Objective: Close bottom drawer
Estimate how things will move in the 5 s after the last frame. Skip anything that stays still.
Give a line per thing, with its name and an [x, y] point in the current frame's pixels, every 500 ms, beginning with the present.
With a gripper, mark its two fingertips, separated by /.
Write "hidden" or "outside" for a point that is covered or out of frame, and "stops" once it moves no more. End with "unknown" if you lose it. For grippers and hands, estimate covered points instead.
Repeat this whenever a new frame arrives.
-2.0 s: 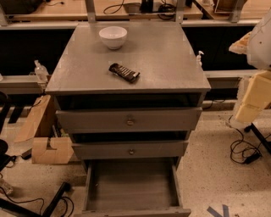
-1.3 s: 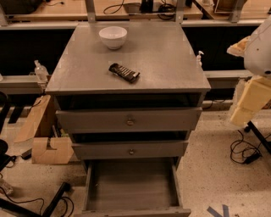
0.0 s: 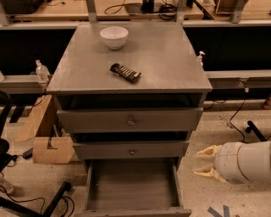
robot gripper with yellow fingers: [195, 156]/[194, 172] [193, 163]/[192, 172] [189, 168]/[189, 175] [186, 175]/[185, 182] [182, 190]/[182, 195] [178, 203]/[178, 207] [174, 214]/[174, 215] [172, 214]/[172, 215] [166, 215]/[166, 215] stops

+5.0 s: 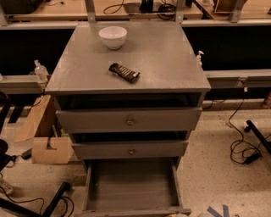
gray wooden drawer with knob: [133, 189] [133, 189] [133, 187] [133, 182] [133, 178] [132, 177] [132, 172] [132, 170] [132, 167] [132, 166] [132, 164]
robot gripper with yellow fingers: [164, 215]/[164, 215] [163, 215]/[163, 215] [160, 215]/[160, 215] [158, 210]/[158, 214] [156, 206]/[156, 209] [154, 205]/[154, 208] [151, 198]/[151, 201] [148, 196]/[148, 199] [144, 193]/[144, 196] [142, 189]/[142, 192] [142, 185]/[142, 187]

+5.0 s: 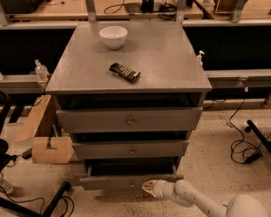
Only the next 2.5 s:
gray wooden drawer with knob: [132, 164] [132, 163] [131, 160] [131, 158] [131, 157] [131, 156]
robot gripper with yellow fingers: [142, 185]/[142, 187] [142, 184]/[142, 186] [141, 180]/[141, 183] [140, 178]/[140, 181] [139, 176]/[139, 179] [138, 175]/[138, 178]

